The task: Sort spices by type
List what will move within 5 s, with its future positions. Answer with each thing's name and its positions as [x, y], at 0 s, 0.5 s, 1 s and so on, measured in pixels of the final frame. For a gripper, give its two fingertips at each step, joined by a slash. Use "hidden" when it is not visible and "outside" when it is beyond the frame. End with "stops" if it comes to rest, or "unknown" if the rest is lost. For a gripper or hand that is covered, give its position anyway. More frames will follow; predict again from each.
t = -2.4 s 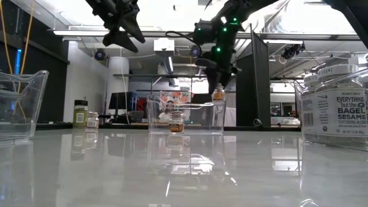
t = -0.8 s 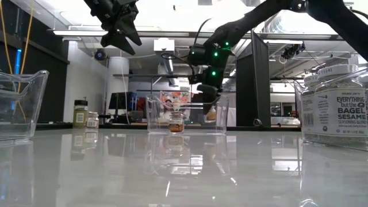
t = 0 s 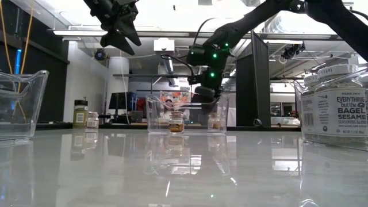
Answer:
small jar of orange spice: [177, 123] [177, 123] [177, 123] [177, 123] [177, 123] [177, 123] [186, 123] [205, 124] [209, 124] [209, 124] [197, 123]
robot's left gripper: [134, 54]/[140, 46] [124, 56]/[129, 48] [121, 46]/[125, 38] [116, 35]/[121, 29] [118, 34]/[123, 27] stops
robot's right gripper: [203, 115]/[208, 112] [188, 78]/[192, 83] [167, 79]/[169, 81] [170, 88]/[170, 88] [176, 100]/[176, 100] [175, 110]/[175, 110] [174, 113]/[174, 113] [204, 93]/[204, 93] [202, 79]/[209, 87] [201, 110]/[217, 116] [209, 128]/[219, 128]

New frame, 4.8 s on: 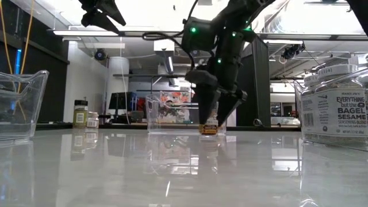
small jar of orange spice: [209, 124] [178, 122] [170, 123] [170, 123] [170, 123] [169, 123] [186, 123] [216, 124] [216, 124] [216, 124] [196, 121]
robot's right gripper: [203, 125]/[218, 127] [203, 81]/[203, 81] [183, 63]/[187, 67] [166, 93]/[169, 93] [168, 101]/[168, 101] [168, 113]/[168, 113] [202, 113]/[202, 113] [209, 79]/[211, 81] [208, 103]/[223, 110] [208, 122]/[222, 125] [217, 121]/[223, 122]

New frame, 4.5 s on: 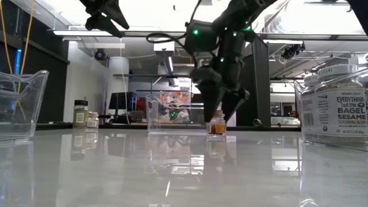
small jar of orange spice: [216, 124] [196, 121] [150, 122] [139, 122] [139, 122] [139, 122] [137, 122] [138, 121] [147, 110] [171, 87] [179, 91]
robot's left gripper: [123, 37]/[128, 29] [123, 37]/[128, 29] [123, 37]/[128, 29] [128, 45]/[133, 38] [141, 85]/[139, 81] [146, 105]/[143, 103] [137, 124]/[135, 124] [137, 130]/[135, 131] [139, 119]/[138, 118] [179, 54]/[181, 52] [174, 101]/[175, 102]
robot's right gripper: [208, 122]/[222, 125] [217, 121]/[223, 122] [197, 65]/[197, 65] [207, 71]/[213, 75] [258, 72]/[266, 74] [268, 80]/[281, 85] [263, 79]/[275, 85] [262, 79]/[274, 85] [261, 78]/[273, 84] [254, 76]/[266, 82] [251, 74]/[264, 81]

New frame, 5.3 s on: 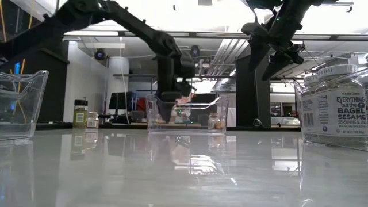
small jar of orange spice: [170, 117] [170, 121] [170, 121] [170, 121] [170, 121] [173, 121] [193, 122] [196, 122] stops
robot's left gripper: [165, 120]/[166, 121] [161, 123]/[164, 125] [163, 109]/[167, 110] [177, 107]/[177, 108] [161, 109]/[161, 109] [165, 117]/[165, 117] [190, 108]/[190, 108] [191, 115]/[191, 115] [199, 118]/[199, 118] [199, 110]/[199, 110] [194, 111]/[194, 111]
robot's right gripper: [250, 74]/[263, 81] [249, 74]/[262, 81] [249, 74]/[262, 80] [248, 73]/[261, 80] [246, 73]/[260, 79] [244, 71]/[258, 78] [244, 71]/[258, 78] [244, 71]/[258, 78] [244, 71]/[258, 78] [244, 71]/[258, 78] [244, 81]/[257, 87]

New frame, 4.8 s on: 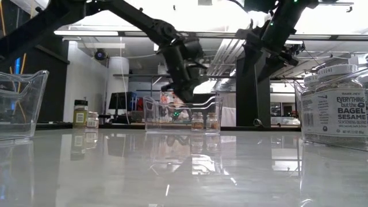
small spice jar with barcode label: [92, 121] [92, 121] [92, 121] [92, 121] [92, 121] [92, 121] [92, 121] [101, 122] [112, 122] [119, 122] [119, 122]
robot's left gripper: [192, 106]/[192, 106] [193, 113]/[193, 113] [197, 110]/[197, 110] [152, 70]/[152, 70] [106, 90]/[108, 91] [95, 107]/[95, 107] [96, 109]/[96, 109] [96, 116]/[97, 116] [114, 115]/[114, 115] [129, 81]/[128, 80] [127, 103]/[116, 100]
robot's right gripper: [244, 77]/[257, 83] [244, 82]/[257, 87] [244, 82]/[257, 87] [241, 80]/[254, 86] [236, 77]/[249, 84] stops

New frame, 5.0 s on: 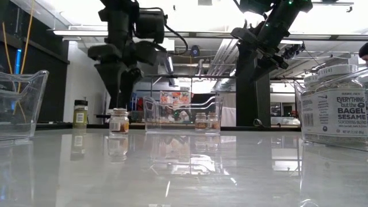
small spice jar with barcode label: [119, 122] [119, 122] [119, 122] [118, 122] [119, 122] [120, 118] [139, 89] [173, 72] [182, 109] [183, 119] [181, 121]
robot's left gripper: [127, 103]/[116, 100] [128, 123]/[115, 122] [130, 127]/[120, 127] [128, 122]/[120, 123] [125, 127]/[117, 129] [126, 127]/[120, 129] [144, 80]/[143, 80] [178, 74]/[181, 74] [183, 109]/[186, 110] [183, 113]/[190, 115] [184, 102]/[191, 104]
robot's right gripper: [237, 77]/[249, 84] [237, 77]/[249, 84] [237, 77]/[249, 84] [237, 77]/[249, 84] [237, 77]/[249, 84] [237, 77]/[249, 84] [238, 78]/[250, 84] [229, 72]/[242, 81] [224, 68]/[237, 77] stops

